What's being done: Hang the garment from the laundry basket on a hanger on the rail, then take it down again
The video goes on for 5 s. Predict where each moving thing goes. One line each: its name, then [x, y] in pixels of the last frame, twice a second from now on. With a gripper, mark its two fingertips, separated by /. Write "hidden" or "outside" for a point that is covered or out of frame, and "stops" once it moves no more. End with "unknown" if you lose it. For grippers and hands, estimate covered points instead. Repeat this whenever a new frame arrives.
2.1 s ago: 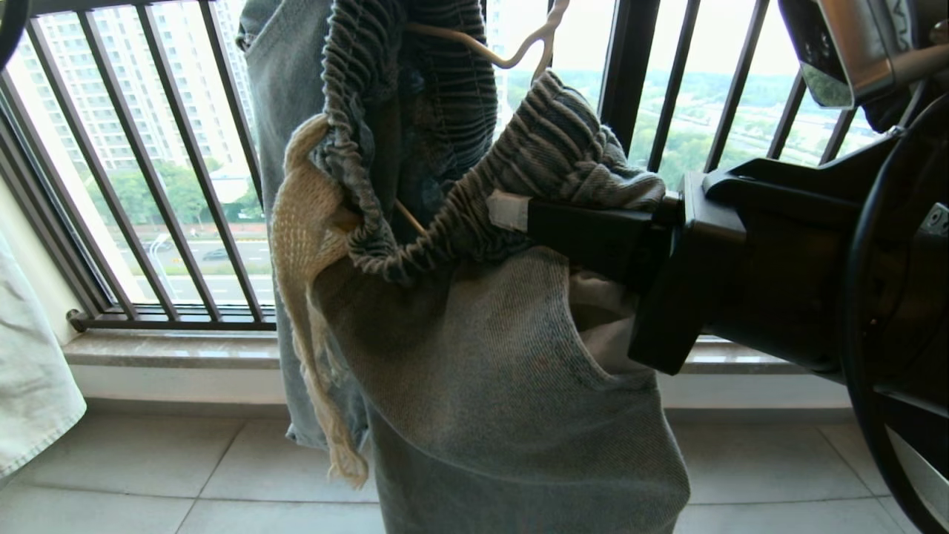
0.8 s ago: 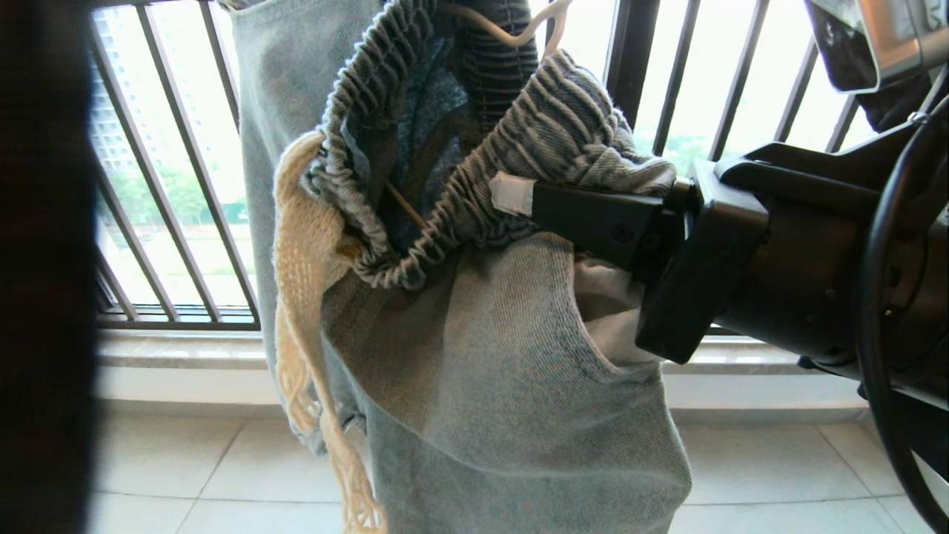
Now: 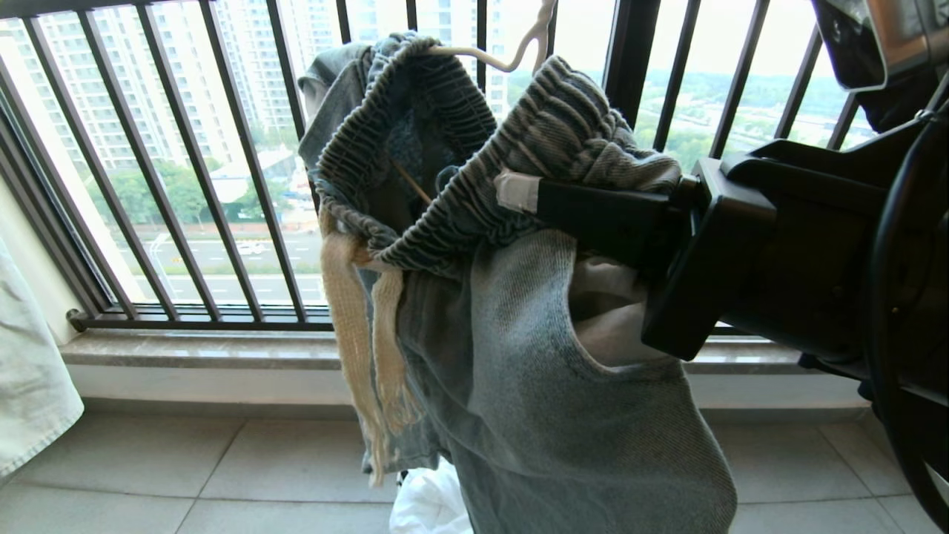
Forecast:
denim shorts with drawstring: [509, 301] [511, 300] [502, 316] [513, 330] [532, 340] [541, 357] [539, 375] [526, 384] [522, 388] stops
beige wire hanger: [501, 131] [501, 128] [499, 156] [517, 170] [539, 184] [557, 210] [563, 235] [560, 248] [560, 260] [561, 269] [563, 277]
robot's left gripper: outside outside outside/[203, 42] [176, 3]/[221, 45] [218, 65]/[220, 67] [261, 190]/[262, 194] [268, 175]/[268, 256] [302, 166]/[299, 295] [340, 173]/[342, 307] [378, 181]/[384, 308] [395, 200]/[398, 332]
robot's right gripper: [505, 190]/[514, 186] [510, 193]/[518, 189] [538, 228]/[542, 221] [545, 242]/[548, 235] [580, 248]/[580, 240] [618, 273]/[614, 265] [626, 307]/[620, 297] [630, 339]/[621, 326] [640, 365]/[629, 349] stops

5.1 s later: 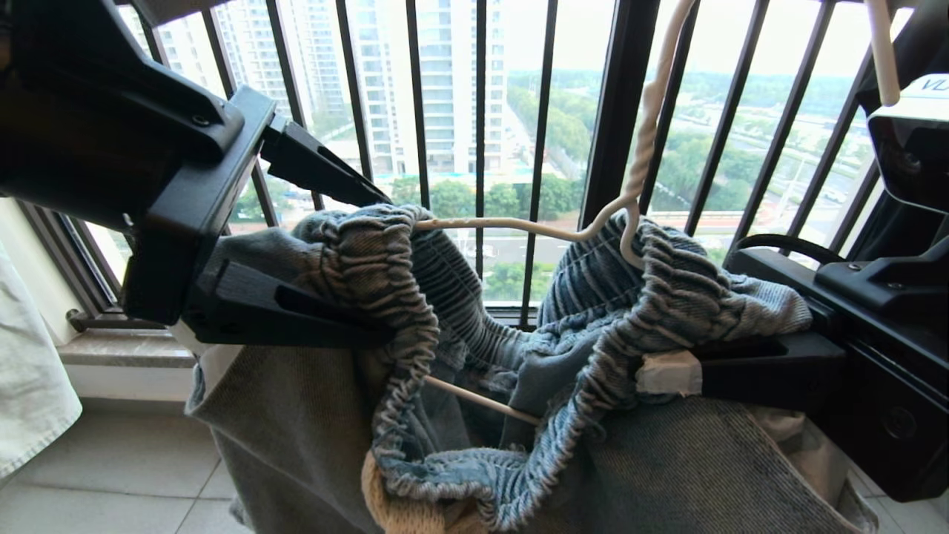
denim shorts with drawstring: [519, 395] [515, 391] [510, 388] [497, 380] [454, 366] [429, 355] [424, 337] [418, 319] [401, 315] [367, 332] [333, 349]
beige wire hanger: [564, 279] [559, 276] [555, 272] [544, 265] [514, 236] [485, 207] [463, 174] [440, 141] [412, 131] [373, 154] [334, 176]
robot's left gripper: [399, 203]/[402, 335] [404, 230]/[406, 298] [404, 254]/[404, 268] [398, 249]/[398, 263] [370, 226]/[371, 240] [345, 203]/[346, 216] [311, 160]/[312, 171] [310, 123]/[313, 130] [280, 161]/[284, 167] [225, 205]/[229, 209] [218, 241]/[222, 246]
robot's right gripper: [638, 365]/[627, 349] [638, 362]/[627, 346] [636, 359]/[626, 343] [662, 404]/[603, 314] [633, 371]/[583, 276] [654, 291]/[618, 228] [696, 220]/[660, 178] [713, 86]/[708, 92] [730, 53]/[729, 54] [675, 123]/[675, 123] [659, 139]/[660, 139]

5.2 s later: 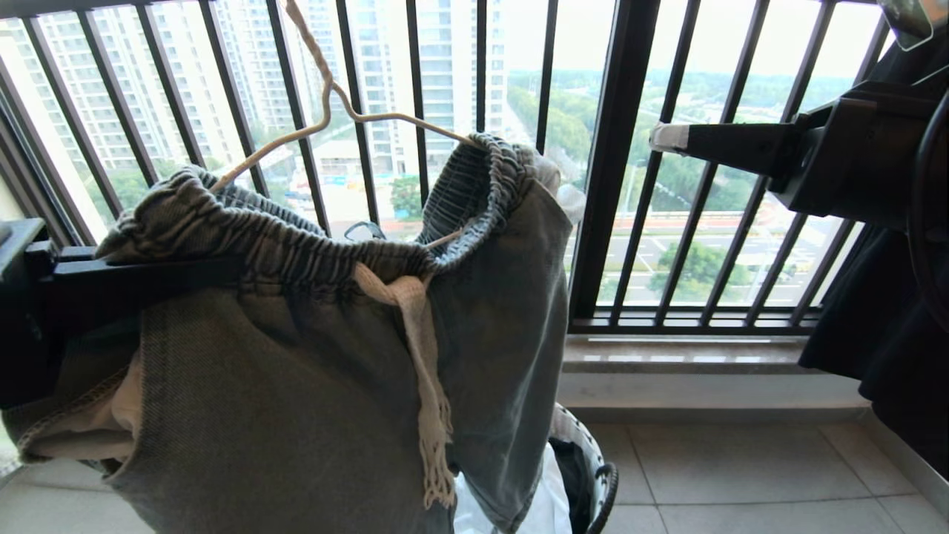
denim shorts with drawstring: [319, 356] [319, 359] [319, 363] [331, 368] [365, 388] [399, 409] [415, 421] [404, 420] [409, 408] [351, 382] [248, 362]
beige wire hanger: [319, 185] [329, 194] [340, 203] [355, 211] [394, 234] [434, 259] [452, 279] [452, 279] [442, 263] [364, 228] [235, 195]
robot's left gripper: [231, 247]/[235, 251] [243, 254]/[247, 258] [263, 263]/[267, 267] [276, 271]/[280, 275] [294, 293]/[298, 298] [323, 341]/[326, 350] [334, 364]/[336, 374] [335, 368]/[337, 379] [339, 365]/[341, 377] [252, 322]/[253, 330] [122, 297]/[126, 302]
robot's right gripper: [657, 141]/[658, 141] [663, 122]/[663, 122] [662, 120]/[663, 120] [642, 138]/[643, 138] [655, 130]/[655, 130] [697, 113]/[697, 113] [724, 102]/[724, 102] [733, 98]/[732, 98] [744, 90]/[743, 90] [786, 85]/[785, 85] [838, 60]/[837, 61]

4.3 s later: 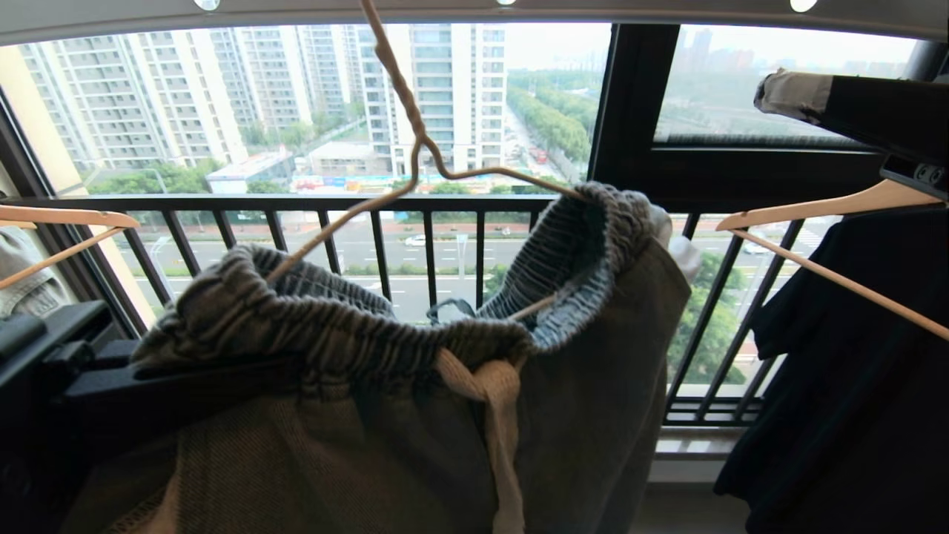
denim shorts with drawstring: [393, 389] [268, 369] [221, 347] [201, 341] [185, 338] [199, 355] [214, 346] [207, 351] [204, 355] [220, 365] [229, 368]
beige wire hanger: [415, 240] [262, 203] [194, 181] [158, 172] [126, 166] [168, 197] [178, 178] [178, 186] [185, 193] [211, 206] [222, 211]
robot's left gripper: [295, 337]/[297, 346] [154, 315]/[157, 321] [104, 281]/[111, 285] [71, 277]/[80, 279] [22, 273]/[33, 275] [100, 279]/[112, 281] [111, 253]/[122, 254] [113, 256]/[125, 256] [136, 262]/[148, 262] [153, 267]/[182, 268] [80, 249]/[156, 249]
robot's right gripper: [766, 96]/[765, 96] [828, 66]/[827, 67] [841, 56]/[840, 57] [844, 53]/[842, 53] [860, 44]/[858, 45] [865, 39]/[863, 40] [866, 31]/[865, 32] [865, 32]/[863, 33] [863, 33]/[861, 34] [845, 42]/[843, 43] [844, 42]/[843, 43]

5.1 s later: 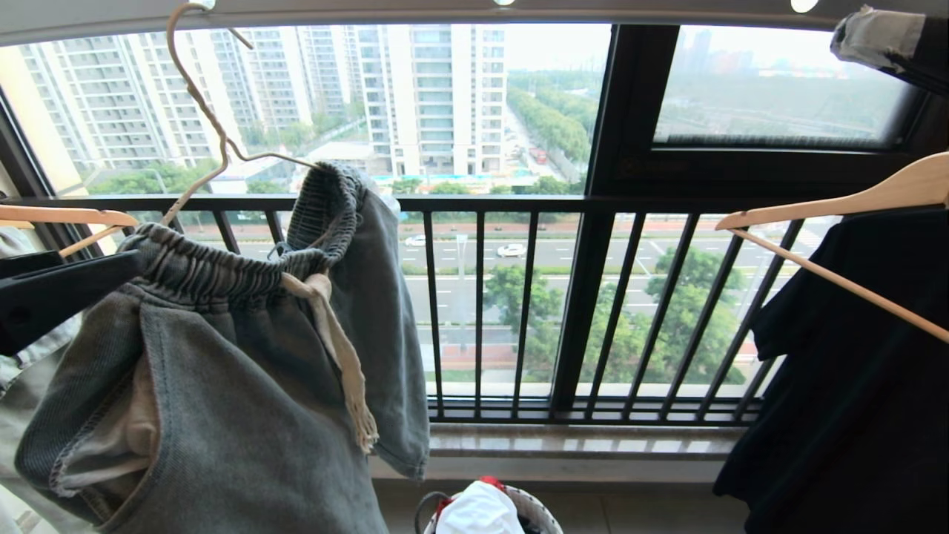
beige wire hanger: [222, 211] [229, 209] [222, 211] [223, 210] [223, 209] [221, 210] [224, 210] [228, 211] [214, 218] [189, 226] [173, 233]
robot's left gripper: [62, 250]/[141, 249] outside/[18, 340] outside outside outside outside [114, 475]/[189, 508] [156, 478]/[163, 480] [133, 528]/[140, 531] outside outside
robot's right gripper: [845, 41]/[843, 41] [830, 39]/[829, 40] [810, 50]/[809, 51] [781, 66]/[780, 67] [764, 76]/[764, 77] [757, 82]/[757, 82] stops

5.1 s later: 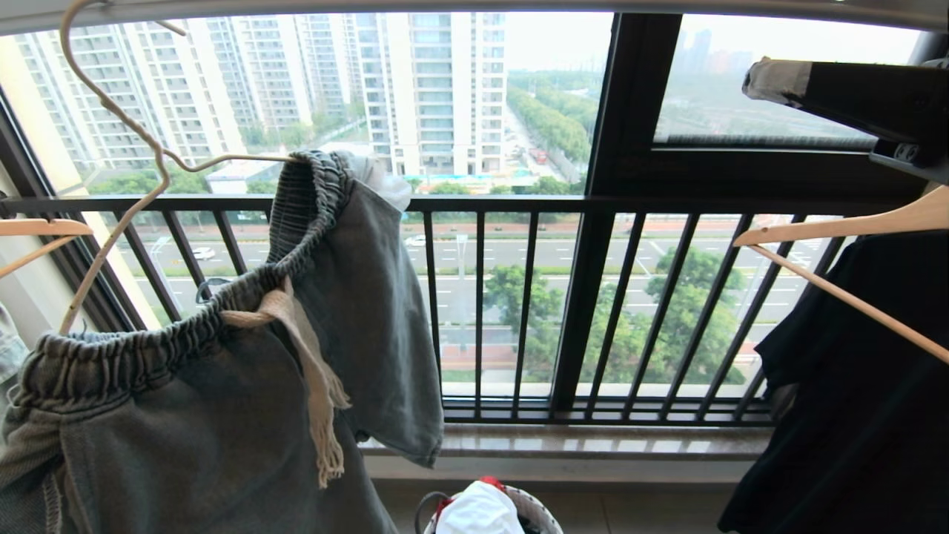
denim shorts with drawstring: [222, 386] [227, 383] [254, 372] [281, 365] [245, 376] [227, 389] [233, 385] [247, 374] [270, 364] [280, 363] [266, 371]
beige wire hanger: [171, 234] [201, 227] [244, 212] [266, 207] [227, 217] [185, 228] [192, 226] [224, 218] [257, 208] [266, 206] [241, 214]
robot's left gripper: outside outside [33, 514]/outside outside/[48, 529] outside outside outside outside outside stops
robot's right gripper: [753, 85]/[752, 85] [755, 84]/[754, 84] [738, 113]/[738, 113] [720, 221]/[720, 221] [842, 373]/[842, 372] outside outside outside outside outside outside

